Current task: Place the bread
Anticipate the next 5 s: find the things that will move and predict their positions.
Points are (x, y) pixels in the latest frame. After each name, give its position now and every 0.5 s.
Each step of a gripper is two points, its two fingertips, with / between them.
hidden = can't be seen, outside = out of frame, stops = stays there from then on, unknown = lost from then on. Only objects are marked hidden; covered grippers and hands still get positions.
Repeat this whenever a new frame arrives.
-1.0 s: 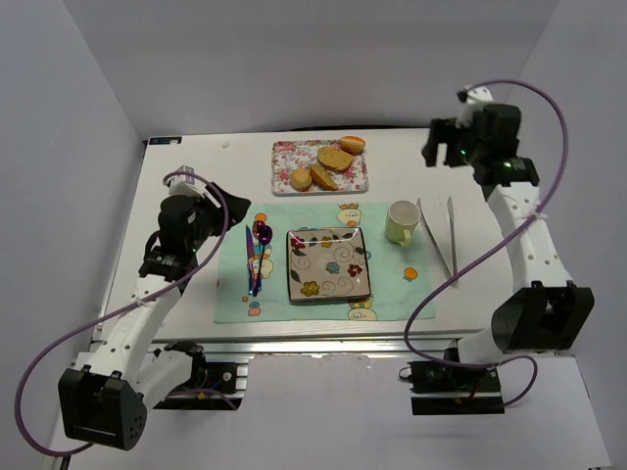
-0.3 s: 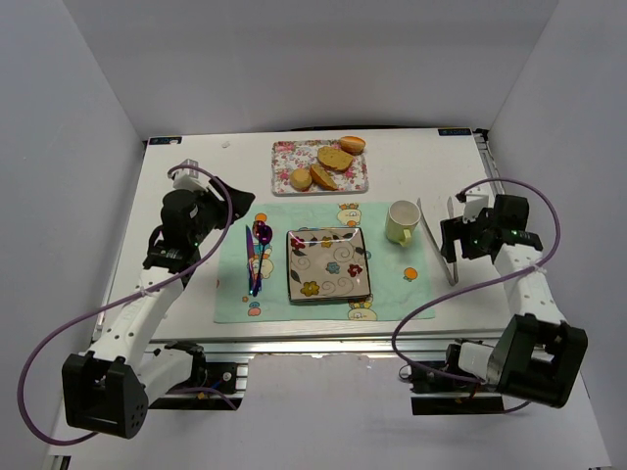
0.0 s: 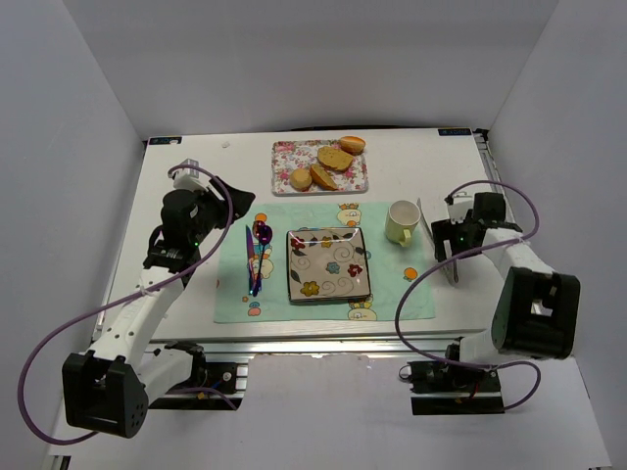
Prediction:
metal tongs: (442, 240) (441, 239) (437, 223) (389, 150) (347, 176) (329, 187) (327, 190) (326, 193) (326, 194) (326, 194) (332, 204)
small round bread bun: (301, 179) (301, 179) (301, 179) (301, 179) (301, 179) (301, 179) (301, 179) (300, 179) (299, 179) (298, 180) (295, 192)
robot's left gripper: (238, 201)/(253, 194) (238, 203)/(252, 196) (237, 206)/(251, 199) (234, 207)/(248, 199) (228, 206)/(242, 198) (227, 210)/(242, 202) (227, 210)/(242, 202) (227, 210)/(242, 202) (227, 210)/(242, 202) (233, 212)/(248, 204) (234, 216)/(250, 207)
robot's right gripper: (438, 256)/(466, 250) (435, 250)/(454, 246) (443, 230)/(448, 229) (380, 157)/(390, 148) (328, 191)/(335, 180) (327, 191)/(333, 178) (326, 192)/(332, 178) (330, 197)/(336, 184) (333, 198)/(336, 190) (331, 199)/(334, 194) (345, 210)/(347, 204)

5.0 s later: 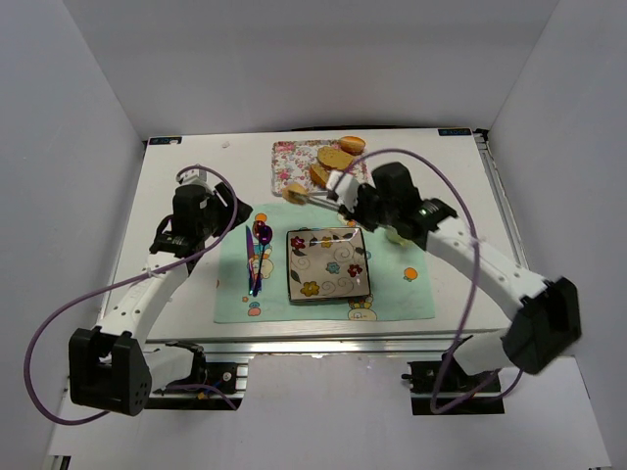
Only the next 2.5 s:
metal tongs: (333, 205) (353, 260) (353, 266) (380, 211) (427, 227) (449, 241)
small round bread bun: (295, 193) (319, 256) (320, 262) stops
robot's left gripper: (234, 216)/(250, 207) (234, 216)/(250, 208) (234, 217)/(250, 209) (236, 216)/(251, 208) (246, 213)/(257, 207) (249, 216)/(262, 209)
robot's right gripper: (348, 217)/(351, 211) (371, 269)/(372, 263) (367, 275)/(370, 260) (379, 223)/(379, 222) (455, 231)/(458, 231) (442, 251)/(469, 250)

